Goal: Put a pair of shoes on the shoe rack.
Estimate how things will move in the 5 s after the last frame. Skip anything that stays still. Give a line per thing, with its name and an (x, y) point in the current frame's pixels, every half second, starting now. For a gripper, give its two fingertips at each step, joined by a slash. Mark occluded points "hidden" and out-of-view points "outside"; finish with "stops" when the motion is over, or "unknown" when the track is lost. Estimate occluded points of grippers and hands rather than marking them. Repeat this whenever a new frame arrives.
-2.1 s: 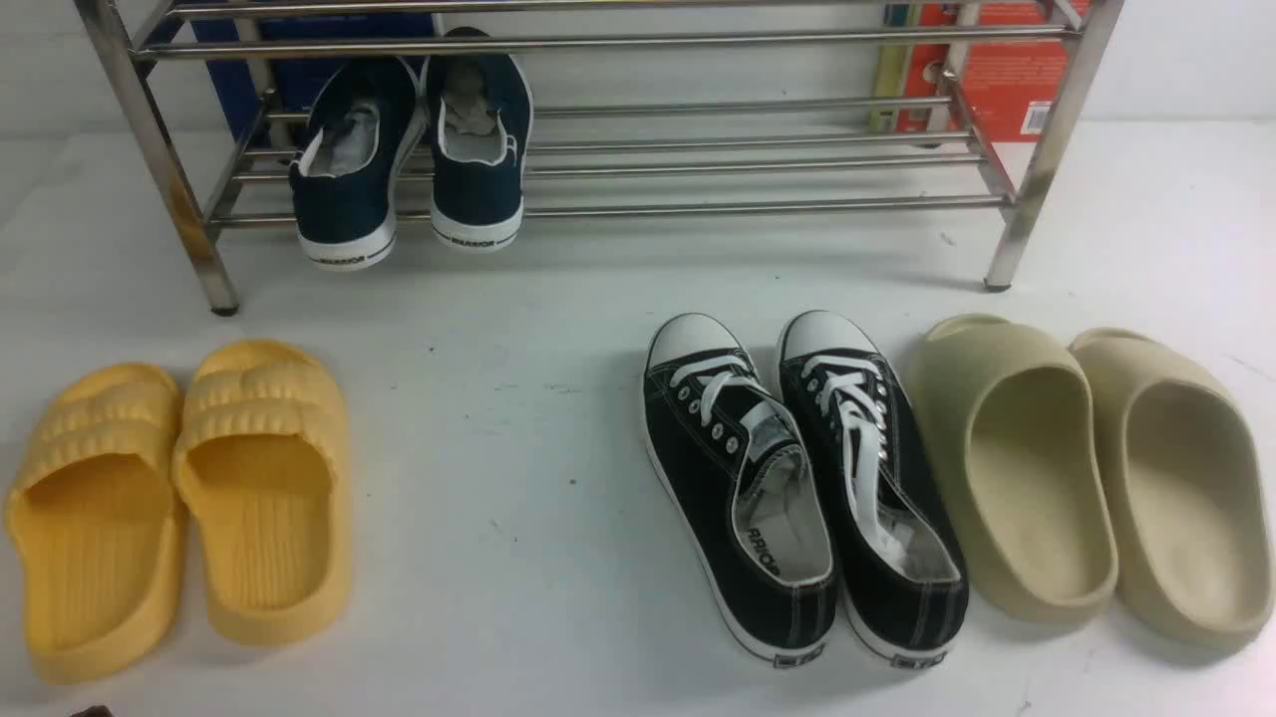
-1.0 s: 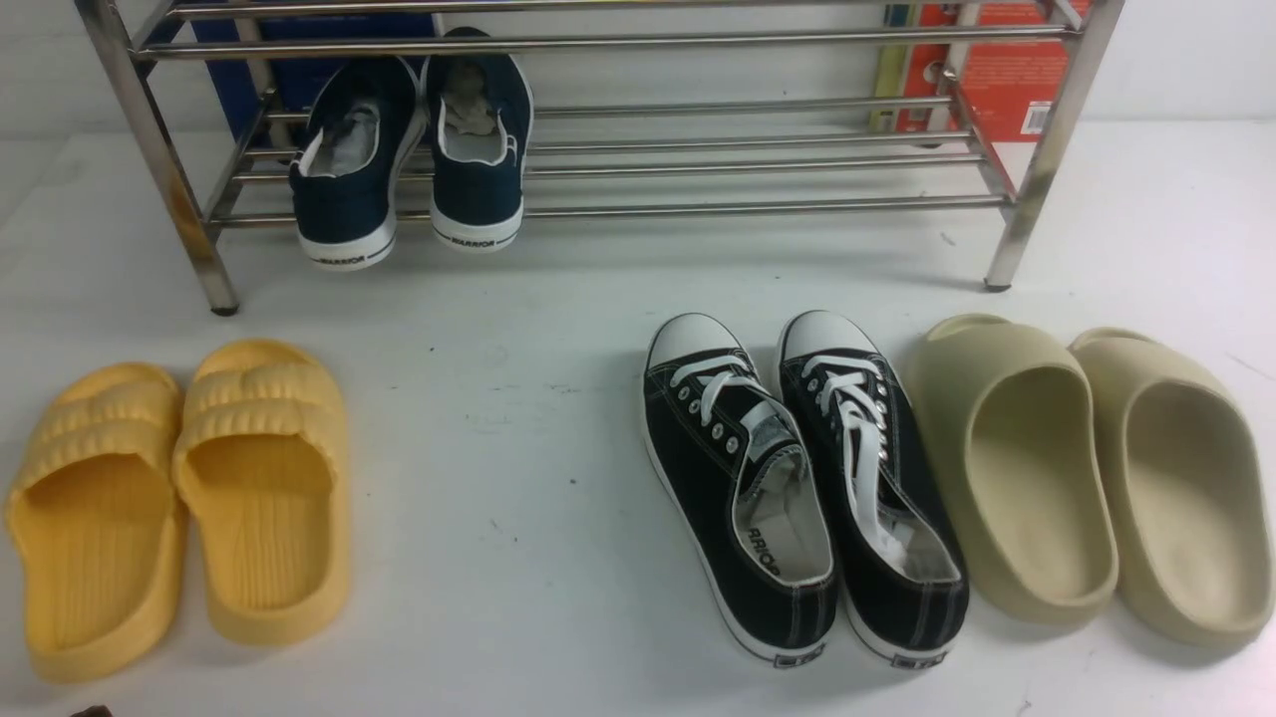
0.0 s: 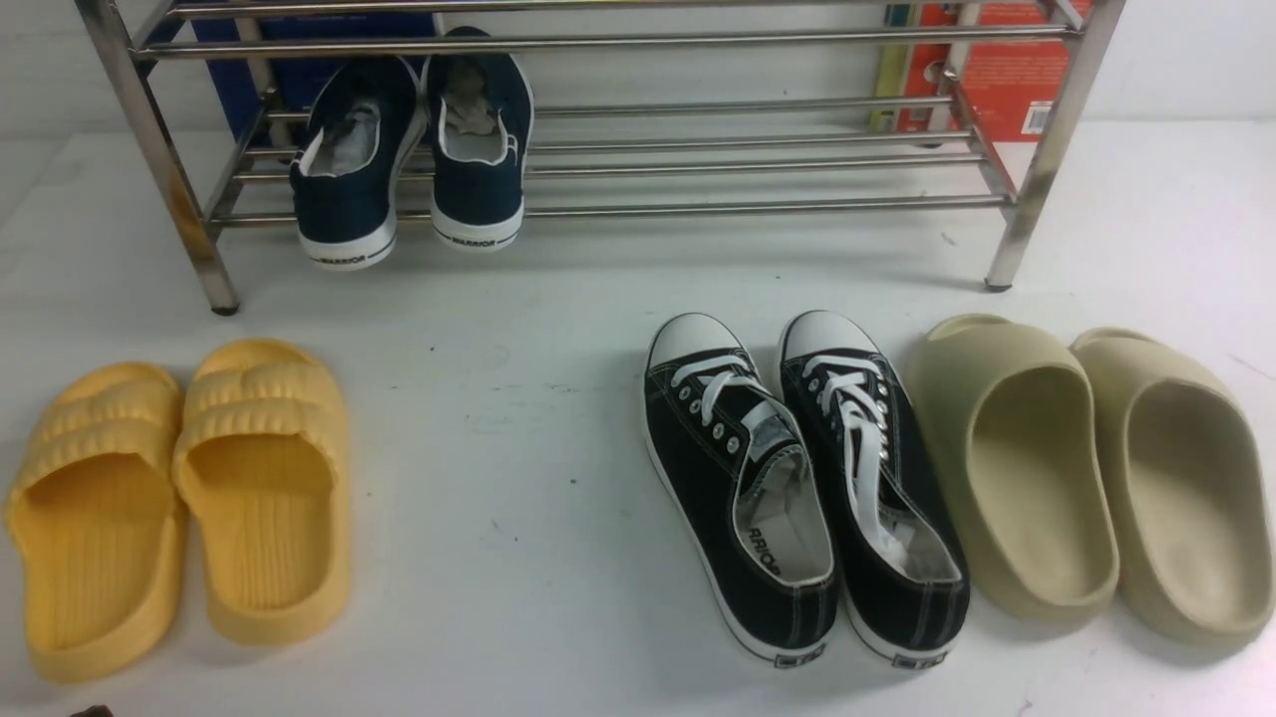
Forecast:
black canvas sneaker: (873, 488) (873, 488) (873, 488) (890, 475) (870, 369) (824, 243) (792, 175) (788, 148) (798, 133) (814, 132) (797, 153)
robot's right gripper: outside (986, 518)/(1021, 504) (903, 556)/(963, 534) (946, 548)/(949, 548) (960, 423)/(964, 423) (883, 291)/(887, 292) (847, 208)/(851, 209) (831, 193)/(836, 194) (840, 184)/(845, 185) (861, 171)/(868, 173) (843, 143)/(888, 154)

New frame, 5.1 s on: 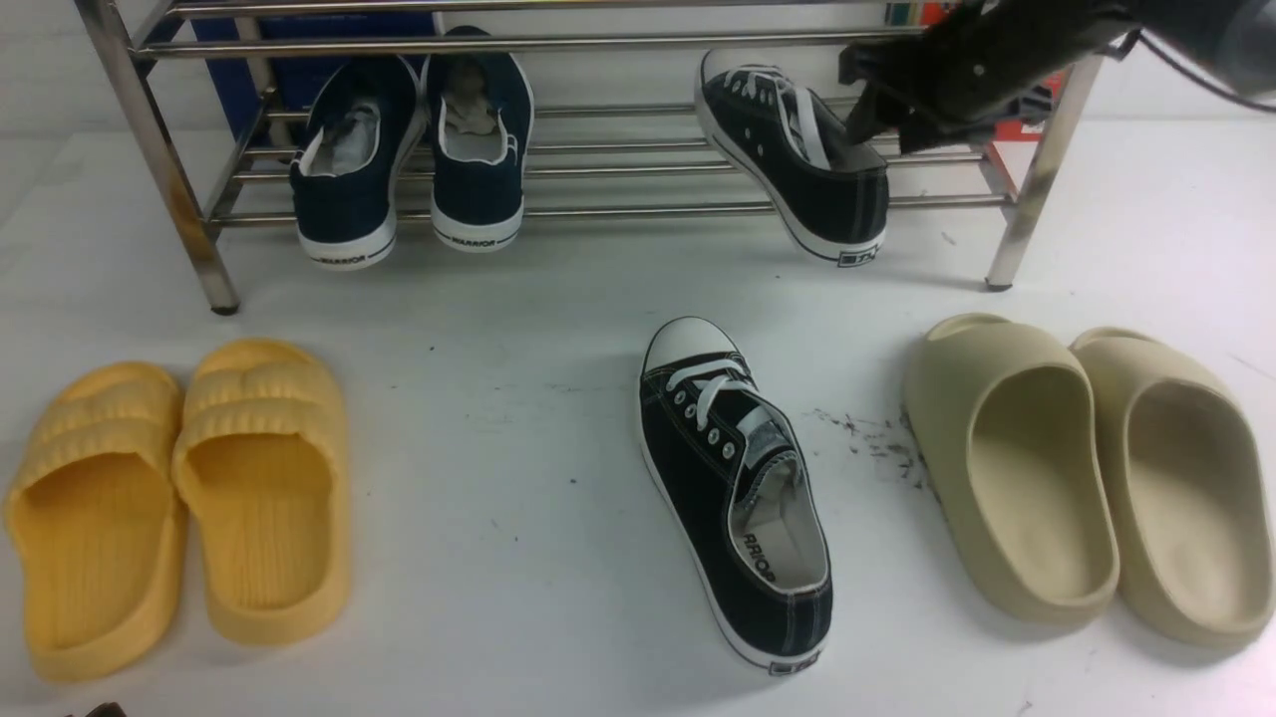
black canvas sneaker: (794, 157) (794, 157) (793, 157) (788, 155) (778, 151) (768, 146) stops
black canvas sneaker: (736, 494) (736, 494) (736, 494) (736, 494) (736, 494) (736, 494) (736, 494) (736, 494) (760, 488) (790, 480) (685, 304)
robot's right gripper: (855, 128)/(904, 137) (954, 231)/(955, 231) (890, 286)/(890, 286) (833, 263)/(834, 263) (799, 265)/(800, 265) (783, 270)/(786, 270) (896, 265)/(913, 262) (775, 586)/(822, 552) (717, 621)/(756, 590) (747, 588)/(751, 585) (632, 380)/(637, 378)

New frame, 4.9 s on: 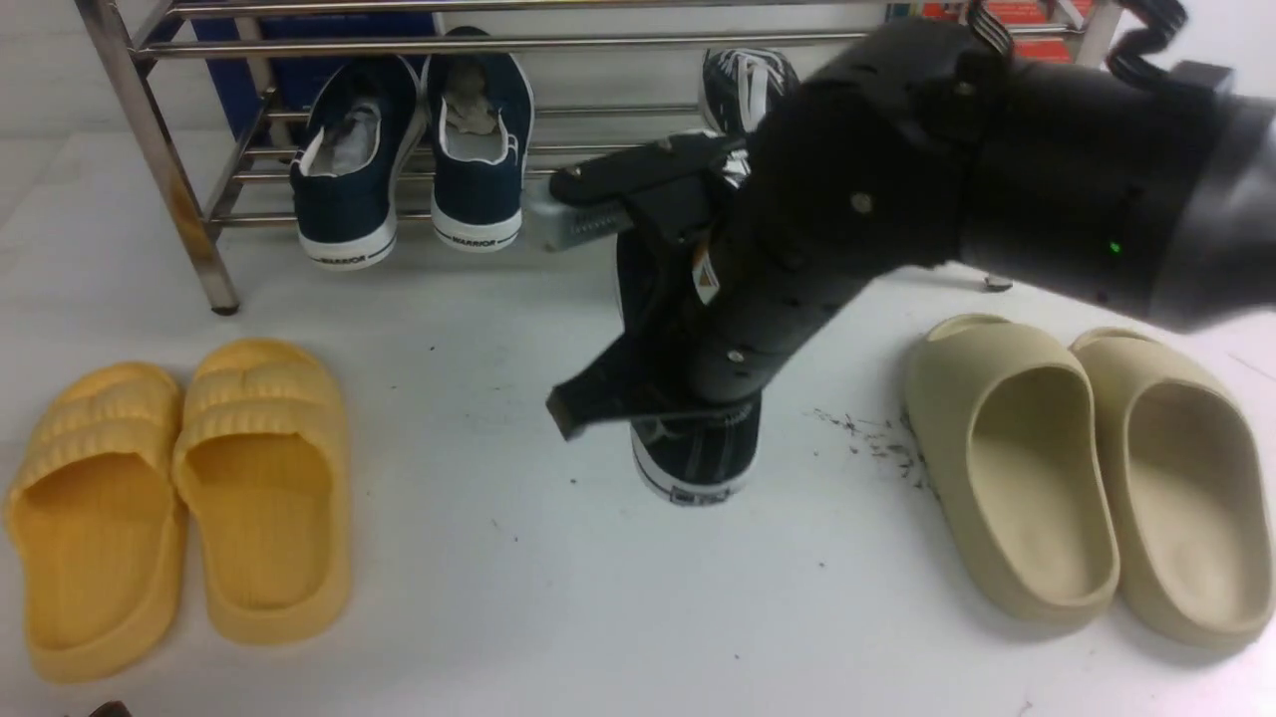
black canvas sneaker: (690, 323) (664, 227) (656, 165) (659, 157) (662, 148) (663, 146) (662, 152) stops
robot's right gripper: (644, 411)/(649, 409) (620, 302)/(625, 300) (617, 244)/(621, 242) (623, 224)/(628, 222) (630, 212)/(636, 209) (623, 207)/(641, 198) (607, 161)/(655, 141) (663, 188)/(687, 180) (675, 329)/(677, 329) (657, 260)/(660, 259) (667, 266)/(675, 264)

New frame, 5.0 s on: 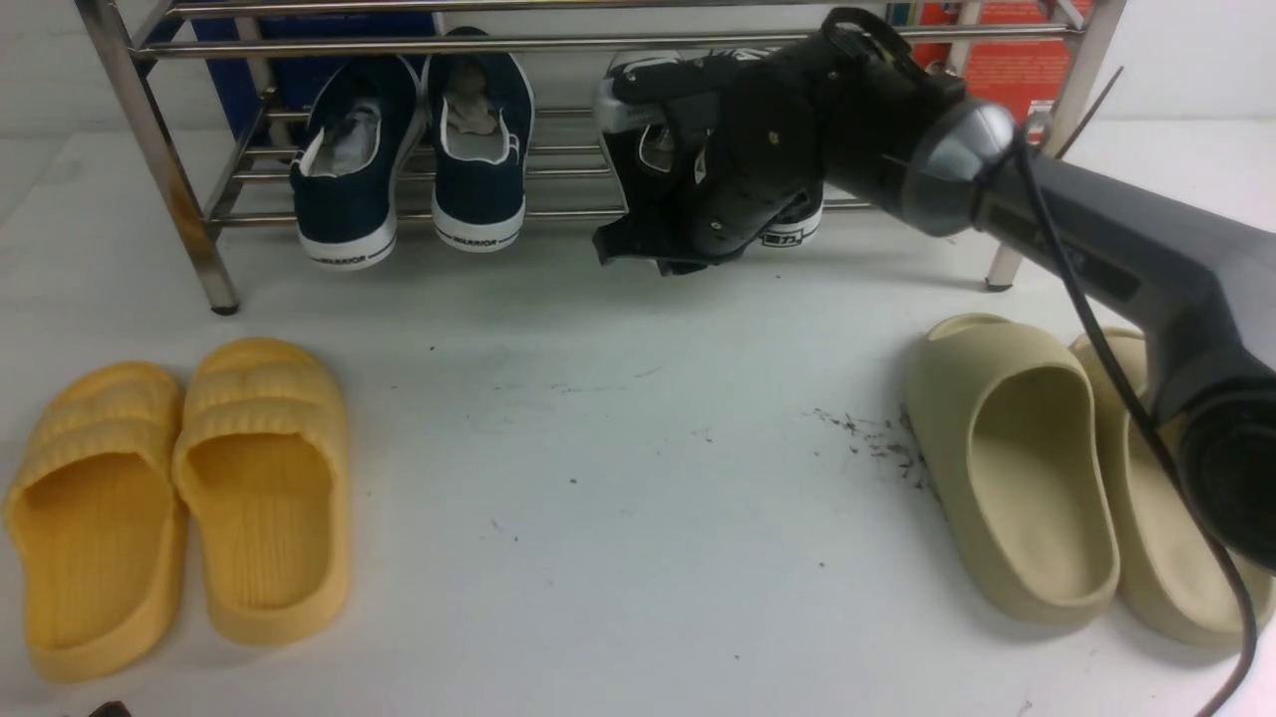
robot's right gripper: (664, 262)/(671, 259) (679, 259)/(687, 257) (662, 221)/(672, 219) (678, 218)/(691, 215) (743, 179)/(762, 169) (1010, 128)/(1034, 119) (1258, 347)/(1258, 347) outside outside stops

